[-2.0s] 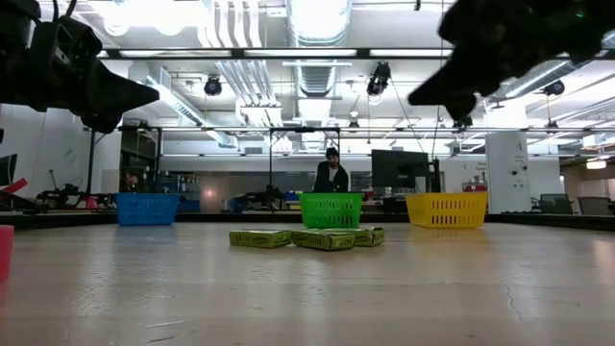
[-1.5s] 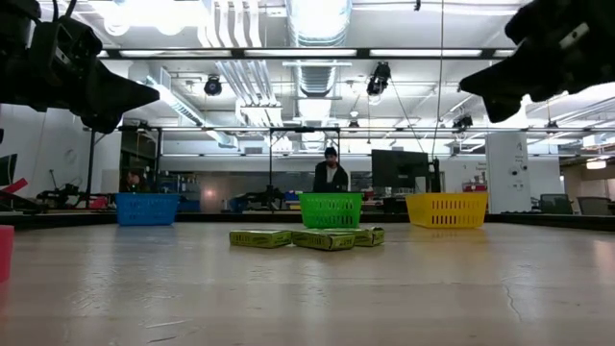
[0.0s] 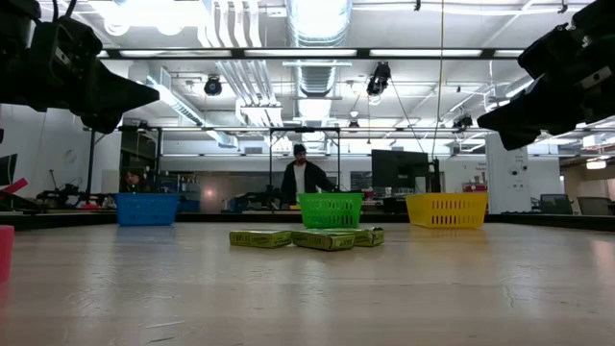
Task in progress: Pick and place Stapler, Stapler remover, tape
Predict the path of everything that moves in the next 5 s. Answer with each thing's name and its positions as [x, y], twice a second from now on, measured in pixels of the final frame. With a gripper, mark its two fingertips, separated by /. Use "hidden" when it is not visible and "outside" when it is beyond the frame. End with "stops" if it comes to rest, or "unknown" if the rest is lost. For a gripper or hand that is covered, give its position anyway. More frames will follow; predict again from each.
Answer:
robot's left gripper: [154, 103]/[154, 103] [158, 64]/[158, 63] [179, 75]/[179, 67] [224, 121]/[224, 108] [248, 150]/[244, 144] [247, 153]/[242, 148] [254, 104]/[251, 96] [225, 94]/[221, 83] [229, 87]/[227, 78] [229, 76]/[227, 64] [232, 113]/[228, 102]

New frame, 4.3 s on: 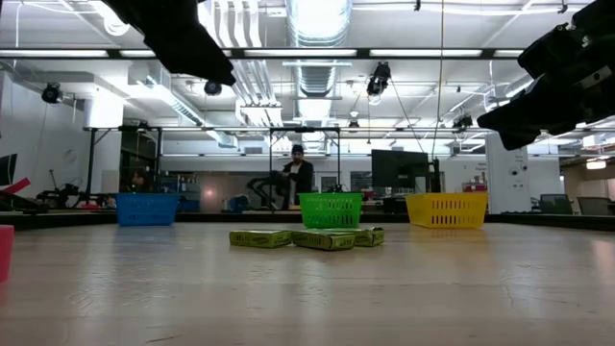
yellow-green small box: [260, 238] [260, 238] [260, 238] [260, 238] [260, 238] [260, 238] [260, 238] [260, 238] [257, 226] [235, 198] [198, 170]
robot's left gripper: [230, 77]/[229, 66] [223, 85]/[218, 70] [245, 156]/[239, 155] [263, 185]/[257, 190] [194, 169]/[175, 153] [201, 167]/[185, 160] [254, 187]/[242, 188] [266, 234]/[250, 238] [270, 230]/[264, 232] [248, 194]/[242, 194] [207, 168]/[203, 169]

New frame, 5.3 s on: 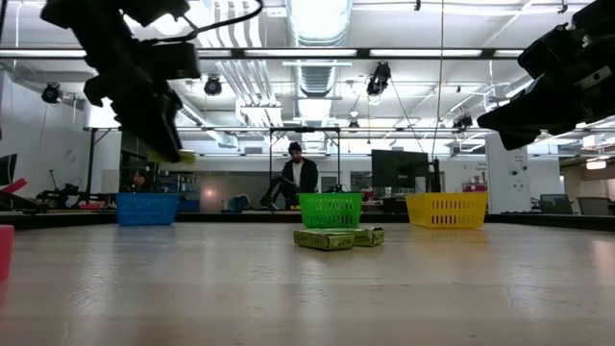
yellow-green small box: [172, 157] [146, 148] [145, 150] [133, 169] [128, 185] [134, 190] [141, 183] [145, 188] [148, 200] hidden hidden
robot's left gripper: [182, 152]/[178, 153] [153, 142]/[154, 143] [149, 142]/[154, 144] [126, 160]/[135, 163] [126, 179]/[135, 182] [129, 189]/[138, 193] [142, 164]/[151, 167] [140, 180]/[153, 185] [146, 191]/[160, 194] [151, 173]/[165, 176] [191, 115]/[201, 108]

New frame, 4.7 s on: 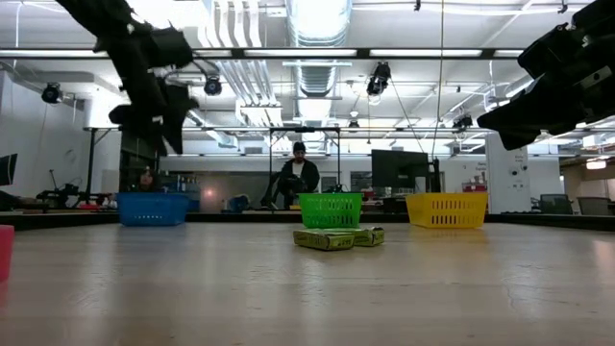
yellow-green small box: [323, 239] [323, 239] [323, 239] [322, 240] [320, 240] [319, 240] [297, 224] [254, 168] [205, 145] [155, 155] [153, 170]
robot's left gripper: [163, 147]/[177, 147] [221, 93]/[228, 80] [277, 114]/[276, 99] [324, 179]/[318, 176] [332, 215]/[318, 223] [323, 237]/[310, 248] [309, 237]/[303, 241] [258, 154]/[254, 159] [198, 122]/[201, 126] [152, 145]/[160, 149] [154, 152]/[163, 155]

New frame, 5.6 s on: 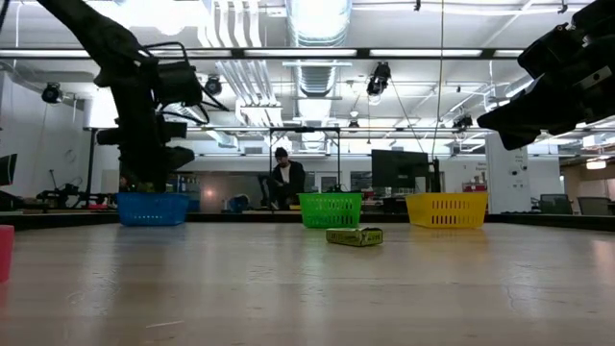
yellow-green small box: [355, 236] [355, 236] [355, 236] [355, 236] [355, 236] [355, 236] [355, 236] [356, 236] [342, 235] [286, 210] [208, 161]
robot's left gripper: [152, 178]/[161, 182] [151, 185]/[162, 191] [162, 165]/[178, 172] [234, 118]/[244, 116] [289, 129]/[287, 122] [326, 169]/[317, 173] [352, 212]/[337, 223] [359, 230]/[345, 244] [348, 228]/[344, 233] [295, 198]/[290, 202] [197, 151]/[199, 155]

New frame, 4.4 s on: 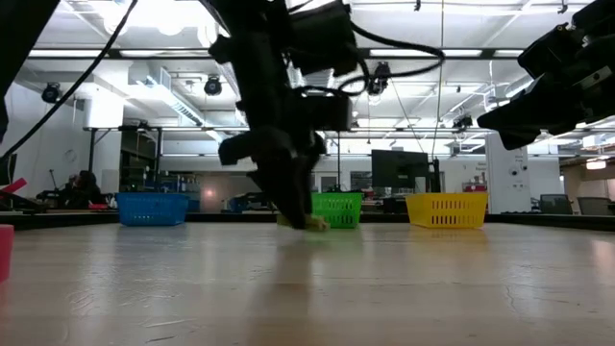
yellow-green small box: [303, 222] [218, 161] [166, 165] hidden hidden hidden hidden hidden hidden hidden hidden
red tape roll: [5, 253] [5, 253] [5, 253] [5, 253] [5, 253] [5, 253] [5, 253] [5, 253] [5, 252] [13, 243] [40, 222]
robot's left gripper: [303, 215]/[298, 220] [219, 152]/[219, 157] [163, 158]/[170, 160] [162, 173]/[172, 175] [182, 149]/[199, 146] [182, 112]/[174, 96] [101, 165]/[54, 153] [48, 189]/outside [22, 244]/outside [6, 249]/outside [110, 204]/[100, 205]

